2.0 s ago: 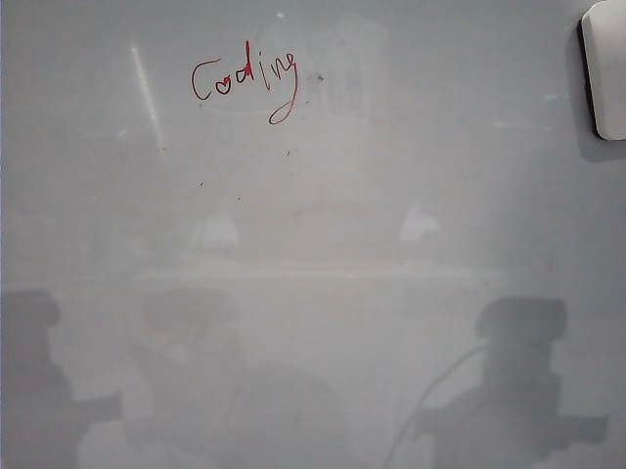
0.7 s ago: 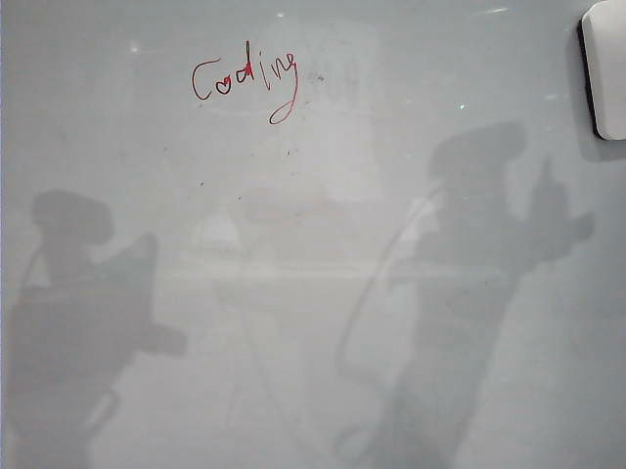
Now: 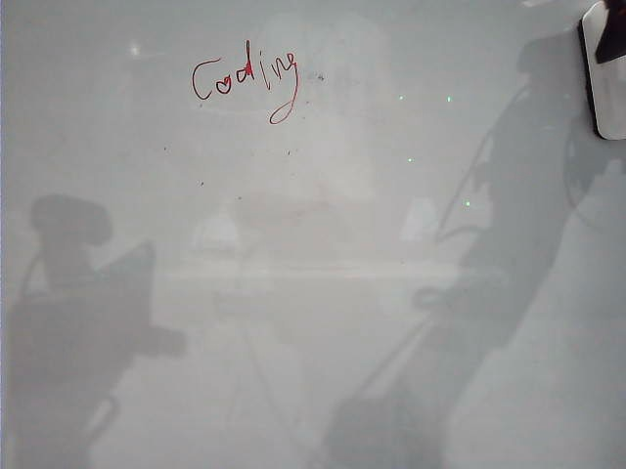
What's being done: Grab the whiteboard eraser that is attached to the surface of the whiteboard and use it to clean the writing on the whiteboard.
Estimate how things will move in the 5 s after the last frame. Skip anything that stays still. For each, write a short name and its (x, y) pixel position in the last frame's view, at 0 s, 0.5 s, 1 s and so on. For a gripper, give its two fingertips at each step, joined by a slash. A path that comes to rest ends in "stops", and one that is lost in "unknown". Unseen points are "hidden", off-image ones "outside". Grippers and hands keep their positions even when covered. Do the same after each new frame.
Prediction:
white whiteboard eraser: (620, 69) (620, 69) (562, 42) (461, 48) (315, 64) (185, 131) (294, 75) (504, 25) hidden (623, 66) (584, 84)
black right gripper: (598, 63)/(624, 51) (590, 67)/(624, 57) (532, 29)/(594, 24) (425, 30)/(497, 18) (280, 52)/(345, 40) (144, 121)/(211, 108) (252, 74)/(311, 53) (457, 15)/(518, 0) outside (596, 52)/(624, 52) (551, 71)/(619, 70)

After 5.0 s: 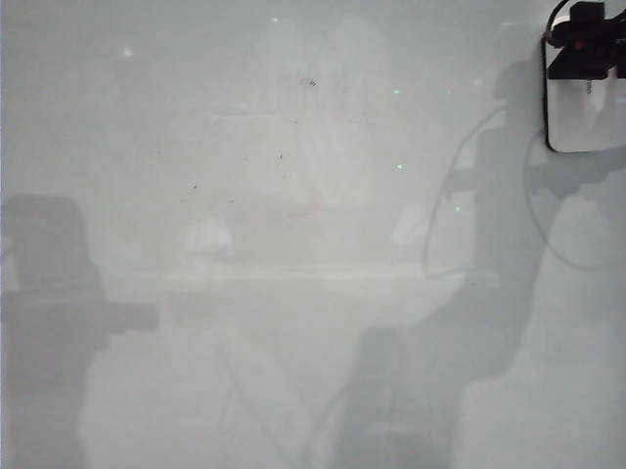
white whiteboard eraser: (583, 84) (598, 80) stops
black right gripper: (549, 77)/(618, 76) (576, 13)/(624, 9) outside outside outside outside outside outside outside outside outside

